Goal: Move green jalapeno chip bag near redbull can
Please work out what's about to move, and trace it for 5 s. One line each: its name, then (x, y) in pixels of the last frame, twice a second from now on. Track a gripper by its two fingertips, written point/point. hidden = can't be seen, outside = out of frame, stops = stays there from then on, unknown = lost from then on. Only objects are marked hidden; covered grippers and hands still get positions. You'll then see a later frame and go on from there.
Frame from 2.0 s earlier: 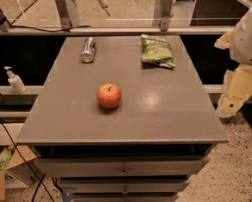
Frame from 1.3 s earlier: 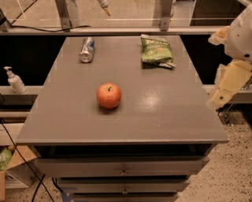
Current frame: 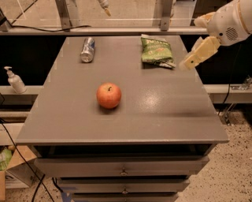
white robot gripper with yellow fingers: (182, 67)/(195, 22) (171, 64)/(186, 21) (157, 62)/(172, 22) (149, 61)/(167, 26) (146, 60)/(163, 31) (147, 59)/(160, 37) (148, 58)/(157, 43) (146, 53)/(150, 45) (144, 56)/(149, 49) (143, 54)/(147, 47) (139, 48)/(142, 42)

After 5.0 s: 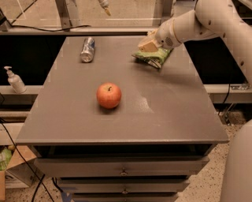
white robot gripper with yellow fingers: (139, 48)/(142, 42) (135, 51)/(140, 38) (130, 63)/(140, 33) (132, 67)/(144, 35) (135, 69)/(150, 38) (140, 66)/(153, 43) (144, 61)/(153, 46) (145, 60)/(153, 46) stops

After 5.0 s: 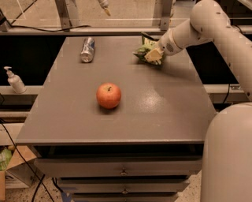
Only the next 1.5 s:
green jalapeno chip bag: (150, 50) (140, 50) (126, 53) (115, 56)
white robot gripper with yellow fingers: (146, 58)/(153, 47) (137, 58)/(144, 45) (121, 61)/(127, 46) (109, 64)/(112, 48)

